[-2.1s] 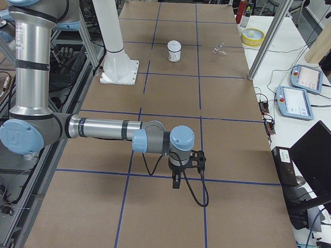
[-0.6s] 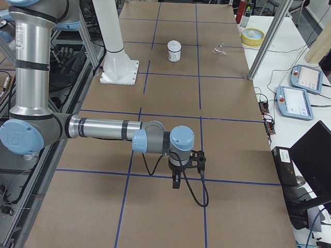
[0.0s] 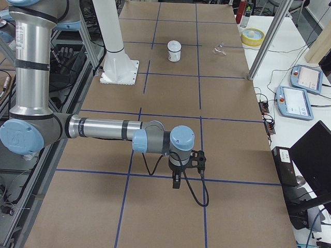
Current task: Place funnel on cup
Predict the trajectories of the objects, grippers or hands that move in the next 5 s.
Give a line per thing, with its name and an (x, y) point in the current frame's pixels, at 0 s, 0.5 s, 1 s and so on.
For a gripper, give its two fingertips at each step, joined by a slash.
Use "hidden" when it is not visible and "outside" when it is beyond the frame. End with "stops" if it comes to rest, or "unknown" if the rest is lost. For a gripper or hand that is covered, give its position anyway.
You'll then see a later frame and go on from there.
robot's left gripper: outside (187, 16)/(188, 21) (179, 28)/(181, 34) (176, 36)/(177, 44) (175, 39)/(176, 46) (176, 41)/(177, 47) (176, 42)/(177, 48) (176, 44)/(176, 46) (176, 42)/(177, 47) stops

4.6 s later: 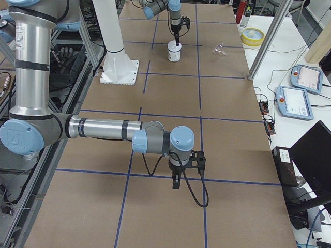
white round lid: (174, 45) (174, 45) (174, 45) (176, 40) (177, 34) (175, 29) (174, 36) (172, 42) (171, 46) stops
robot's left gripper: (175, 40)/(176, 47) (175, 41)/(176, 48) (175, 42)/(175, 48) (174, 43)/(175, 46) (178, 32)/(178, 34) (175, 25)/(174, 27) (175, 34)/(174, 36) (172, 42)/(172, 43) (171, 44)/(170, 46) (172, 44)/(171, 46) (182, 32)/(182, 36)

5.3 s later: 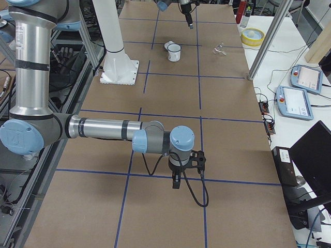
clear glass funnel: (219, 50) (219, 50) (219, 50) (219, 50) (221, 47) (222, 45) (220, 38) (215, 27) (195, 23) (186, 27) (181, 33)
robot's left gripper: (189, 29)/(190, 31) (202, 34)/(210, 32) (213, 41)/(221, 37) (216, 46)/(225, 42) (218, 47)/(224, 44) (223, 45)/(223, 44) (229, 33)/(229, 33) (221, 25)/(221, 25) (201, 21)/(201, 21) (185, 29)/(185, 29) (180, 41)/(180, 42)

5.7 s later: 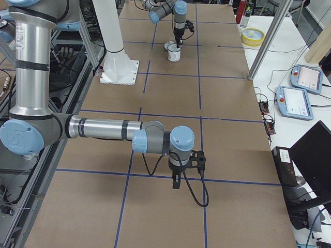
robot's left gripper: (177, 49)/(177, 49) (176, 51)/(176, 51) (176, 51)/(176, 52) (176, 46)/(178, 51) (190, 22)/(190, 28) outside/(195, 4) outside outside/(182, 0) stops

